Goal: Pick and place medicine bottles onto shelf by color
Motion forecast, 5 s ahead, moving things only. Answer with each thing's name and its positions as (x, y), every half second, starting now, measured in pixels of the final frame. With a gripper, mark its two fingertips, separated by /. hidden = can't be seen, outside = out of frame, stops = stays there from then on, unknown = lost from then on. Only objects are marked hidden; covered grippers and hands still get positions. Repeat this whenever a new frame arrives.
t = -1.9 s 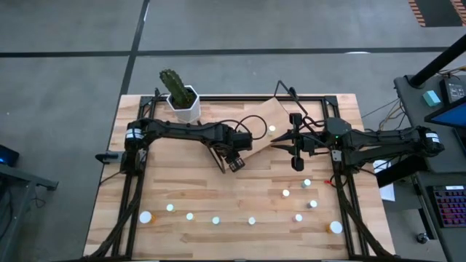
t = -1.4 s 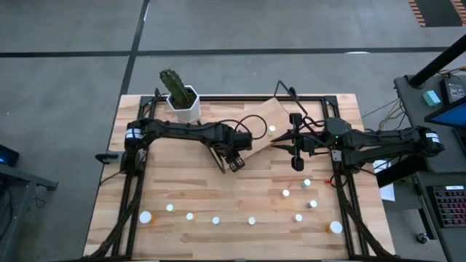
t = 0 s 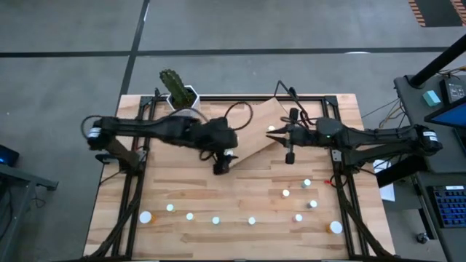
robot's left gripper: (237, 145)/(237, 157) (226, 144)/(225, 157) (213, 139)/(213, 153) (211, 138)/(211, 151) (211, 138)/(211, 151) (211, 138)/(211, 151) (211, 138)/(211, 151) (211, 138)/(211, 151) stops
robot's right gripper: (265, 135)/(265, 133) (241, 133)/(241, 133) (234, 134)/(234, 134) (236, 142)/(237, 133) (234, 143)/(236, 134) (234, 142)/(235, 136) (237, 142)/(237, 137) (238, 143)/(239, 138) (238, 144)/(239, 136) (249, 150)/(251, 142) (282, 180)/(285, 172)

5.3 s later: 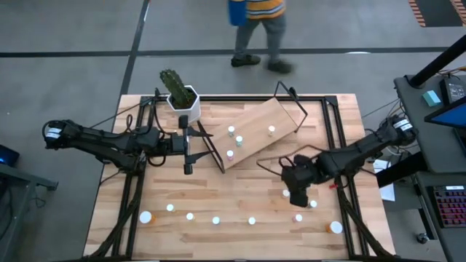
orange bottle with white cap: (285, 194) (285, 194) (285, 194) (285, 194) (278, 183) hidden hidden hidden hidden hidden (257, 139)
robot's right gripper: (289, 191)/(290, 182) (287, 198)/(288, 189) (284, 199)/(284, 191) (284, 198)/(284, 192) (276, 188)/(277, 183) (258, 150)/(260, 145) (256, 140)/(257, 135) (254, 138)/(255, 134) (255, 140)/(257, 136) (255, 140)/(257, 134) (254, 147)/(255, 139)

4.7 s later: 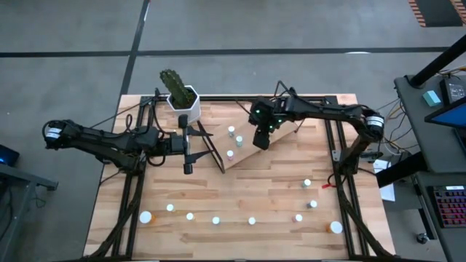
yellow bottle with white cap: (251, 221) (251, 221) (251, 221) (251, 221) (251, 221) (251, 221) (252, 217) (250, 190) (250, 132) (248, 122) (252, 123)
robot's left gripper: (213, 135)/(215, 149) (218, 146)/(217, 159) (227, 155)/(226, 169) (228, 156)/(226, 170) (228, 157)/(227, 170) (228, 157)/(227, 170) (228, 157)/(227, 170) (218, 152)/(217, 166) (202, 146)/(202, 161) (197, 143)/(197, 157) (197, 140)/(197, 155)
robot's right gripper: (254, 138)/(257, 131) (258, 164)/(258, 155) (264, 201)/(262, 191) (262, 220)/(259, 207) (253, 229)/(249, 216) (251, 226)/(249, 218) (251, 224)/(250, 219) (251, 190)/(250, 184) (249, 131)/(251, 127) (247, 120)/(249, 116) (250, 121)/(252, 118)

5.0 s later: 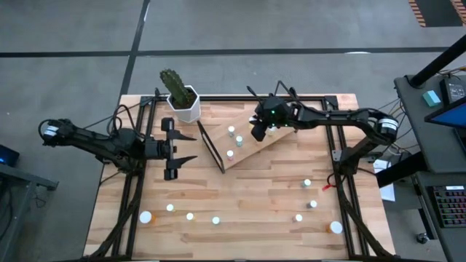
robot's right gripper: (250, 121)/(252, 118) (250, 123)/(251, 119) (249, 124)/(251, 120) (249, 125)/(251, 122) (250, 127)/(252, 123) (250, 127)/(252, 123) (249, 128)/(253, 122) (247, 131)/(250, 123) (268, 158)/(272, 153) (301, 177)/(309, 173) (303, 186)/(314, 181)

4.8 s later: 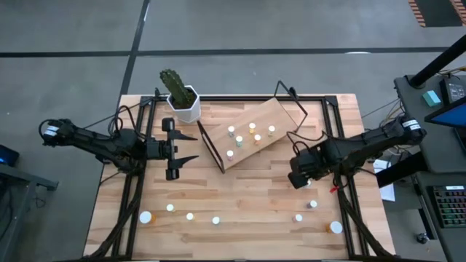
robot's right gripper: (301, 184)/(312, 179) (302, 186)/(312, 182) (302, 186)/(309, 183) (303, 185)/(309, 183) (303, 185)/(309, 182) (303, 184)/(308, 182) (281, 179)/(285, 176) (261, 170)/(258, 166) (252, 156)/(250, 151) (248, 153)/(246, 148) (247, 152)/(245, 147)

